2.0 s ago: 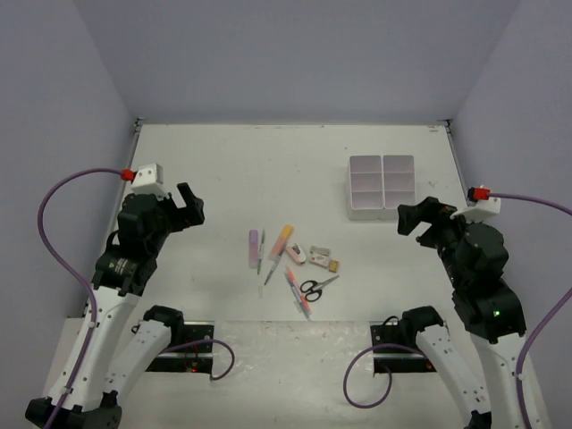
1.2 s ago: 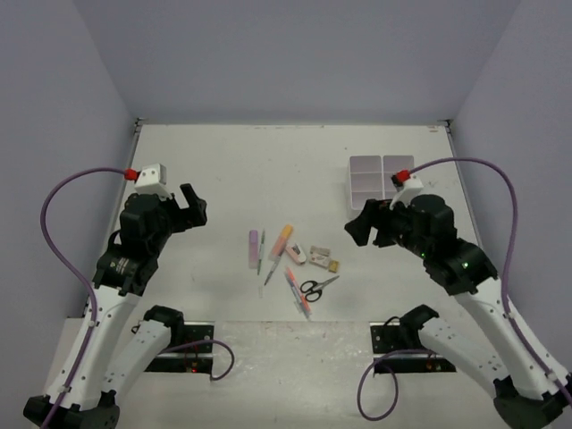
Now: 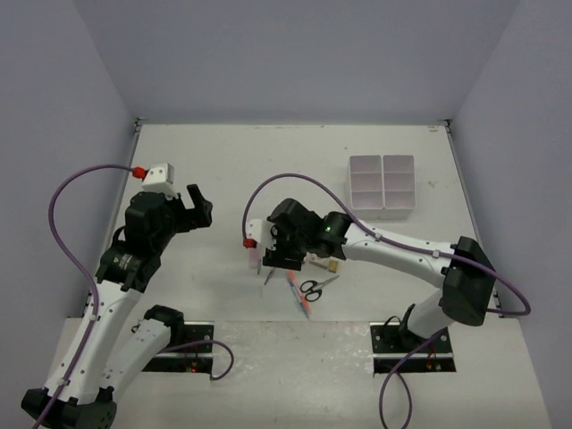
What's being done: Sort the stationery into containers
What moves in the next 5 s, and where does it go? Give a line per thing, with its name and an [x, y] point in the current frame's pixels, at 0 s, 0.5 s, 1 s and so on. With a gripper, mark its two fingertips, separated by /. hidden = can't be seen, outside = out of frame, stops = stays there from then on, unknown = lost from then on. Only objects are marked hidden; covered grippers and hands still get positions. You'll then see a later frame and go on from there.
blue pen: [274, 265] [274, 265] [274, 265] [275, 265] [275, 265] [275, 265] hidden hidden hidden hidden [350, 228]
pink mini stapler: hidden hidden [296, 254] [296, 254] [296, 254] [299, 257] [305, 263] stops
robot's left gripper: [177, 208]/[210, 204] [180, 209]/[213, 206] [183, 210]/[216, 208] [183, 210]/[216, 208] [184, 211]/[217, 208] [184, 211]/[217, 208] [184, 211]/[217, 208] [182, 210]/[215, 208] [175, 209]/[209, 205] [182, 216]/[215, 209] [235, 259]/[262, 256]
robot's right gripper: [283, 261]/[285, 237] [286, 268]/[278, 252] [281, 272]/[273, 262] [278, 276]/[272, 267] [277, 274]/[271, 267] [277, 270]/[274, 267] [276, 267]/[275, 264] [280, 260]/[278, 258] [283, 239]/[282, 236] [328, 242]/[330, 240] [348, 225]/[351, 223]

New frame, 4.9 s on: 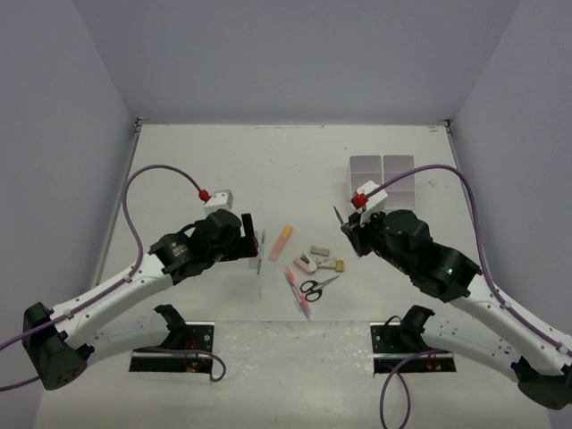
blue pen: [346, 229] [360, 225] [357, 227] [357, 228] [357, 229] [353, 233] [345, 256] [337, 280] [325, 293] [313, 304] [307, 297]
clear pen cap: [260, 291] hidden hidden hidden hidden hidden hidden hidden hidden [279, 254] [275, 252]
robot's left gripper: [225, 247]/[255, 243] [246, 286]/[270, 286] [247, 291]/[266, 290] [250, 291]/[266, 291] [252, 291]/[261, 291] [255, 291]/[256, 291] [272, 256]/[272, 256] [270, 261]/[270, 261] [277, 272]/[277, 273] [278, 253]/[278, 253] [274, 251]/[274, 251]
robot's right gripper: [343, 226]/[345, 224] [356, 221]/[358, 220] [354, 221]/[357, 220] [351, 224]/[354, 222] [354, 224]/[356, 222] [351, 225]/[354, 224] [336, 247]/[338, 245] [333, 276]/[334, 273] [325, 291]/[326, 288] [308, 302]/[308, 299] [301, 291]/[302, 289]

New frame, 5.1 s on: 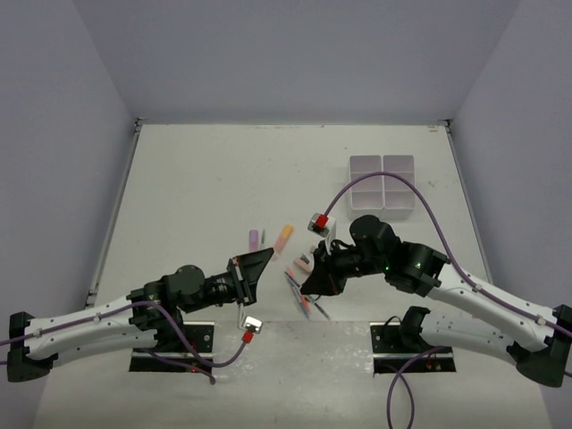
blue pen: [307, 295] [303, 289] [301, 287] [301, 287] [301, 287] [300, 288] [300, 288] [300, 288] [299, 284] stops
robot's left gripper: [273, 252]/[273, 252] [273, 258]/[273, 258] [274, 259]/[274, 259] [273, 258]/[273, 258] [273, 257]/[273, 258] [274, 258]/[274, 258] [275, 258]/[274, 259] [275, 260]/[275, 260] [276, 260]/[276, 261] [278, 258]/[278, 259] [284, 255]/[284, 255]
robot's right gripper: [301, 290]/[302, 288] [297, 283]/[298, 281] [295, 282]/[296, 281] [296, 282]/[297, 281] [296, 282]/[297, 280] [295, 282]/[296, 280] [295, 282]/[296, 280] [295, 282]/[296, 280] [294, 279]/[295, 278] [291, 276]/[292, 275] [293, 274]/[294, 273]

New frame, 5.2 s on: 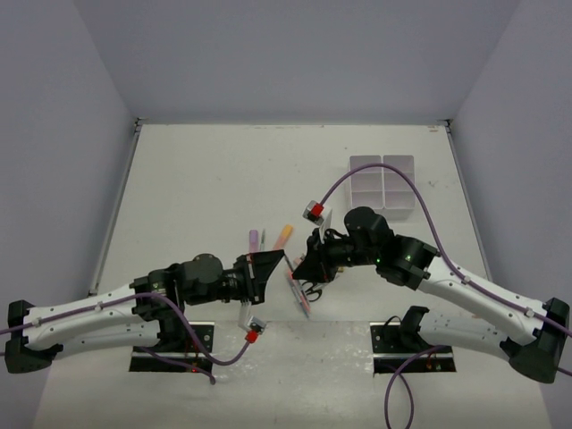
blue pen: [297, 281] [297, 285] [298, 289] [295, 285] [292, 281] [294, 267] [303, 254] [311, 252] [311, 255] [309, 258] [307, 260]
clear pen cap: [284, 254] [282, 260] [280, 268] [282, 265] [283, 261] [291, 248] [301, 232] [311, 232] [311, 237] [309, 240] [306, 243]
robot's left gripper: [283, 255]/[283, 255] [280, 259]/[280, 259] [278, 270]/[278, 270] [280, 269]/[280, 269] [284, 276]/[283, 276] [281, 273]/[278, 276] [272, 216]/[284, 255] [291, 188]/[317, 226] [279, 162]/[306, 189] [298, 196]/[303, 230] [301, 205]/[303, 237]
robot's right gripper: [293, 273]/[294, 272] [292, 277]/[293, 275] [293, 285]/[294, 283] [291, 286]/[291, 285] [288, 279]/[288, 277] [291, 263]/[292, 261] [302, 250]/[303, 248] [311, 248]/[312, 245] [312, 251]/[313, 249] [310, 258]/[310, 256] [306, 259]/[307, 257]

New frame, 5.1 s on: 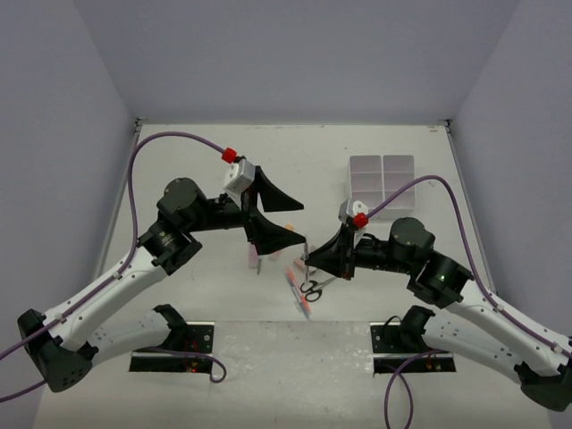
blue pen: [307, 261] [307, 259] [308, 257] [308, 256] [309, 255] [309, 253] [310, 252] [310, 249] [311, 246] [310, 242] [309, 237]
clear pen cap: [306, 244] [306, 242] [308, 238] [308, 237] [309, 235] [310, 234] [311, 232] [312, 229] [313, 226] [310, 222] [308, 217]
robot's left gripper: [303, 207]/[305, 238] [307, 215]/[308, 235] [311, 225]/[312, 237] [313, 227]/[314, 233] [313, 230]/[314, 234] [311, 225]/[313, 240] [312, 229]/[313, 240] [314, 234]/[314, 236] [314, 229]/[314, 231] [312, 226]/[313, 227] [311, 220]/[311, 221]
robot's right gripper: [305, 259]/[306, 257] [306, 258]/[307, 256] [307, 254]/[308, 251] [307, 253]/[308, 250] [308, 250]/[309, 248] [309, 250]/[309, 248] [309, 248]/[310, 246] [310, 247]/[311, 245] [306, 247]/[310, 238] [301, 253]/[308, 239] [297, 250]/[298, 248]

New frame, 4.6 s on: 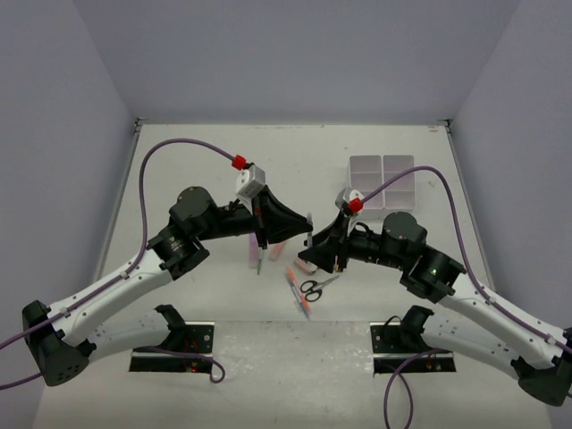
blue pen: [309, 240] [309, 236] [309, 234] [307, 232] [308, 232] [304, 227] [307, 236] [302, 231] [326, 186] hidden hidden
clear pen cap: [309, 220] [307, 216] [307, 214] [305, 212] [305, 213] [301, 206] [299, 216] [299, 211] [329, 168] hidden hidden
robot's left gripper: [312, 224]/[312, 225] [310, 219]/[310, 222] [304, 195]/[311, 222] [312, 202]/[315, 209] [315, 206]/[315, 207] [311, 197]/[311, 198] [306, 211]/[307, 212] [308, 200]/[309, 201] [241, 157]/[276, 161] [224, 210]/[254, 226] [214, 223]/[242, 241]
robot's right gripper: [299, 253]/[304, 242] [297, 250]/[297, 248] [296, 249]/[297, 247] [295, 252]/[296, 250] [297, 248]/[298, 246] [293, 236]/[294, 234] [297, 241]/[298, 239] [289, 231]/[290, 229] [304, 194]/[305, 193] [368, 136]/[371, 136] [365, 140]/[367, 140]

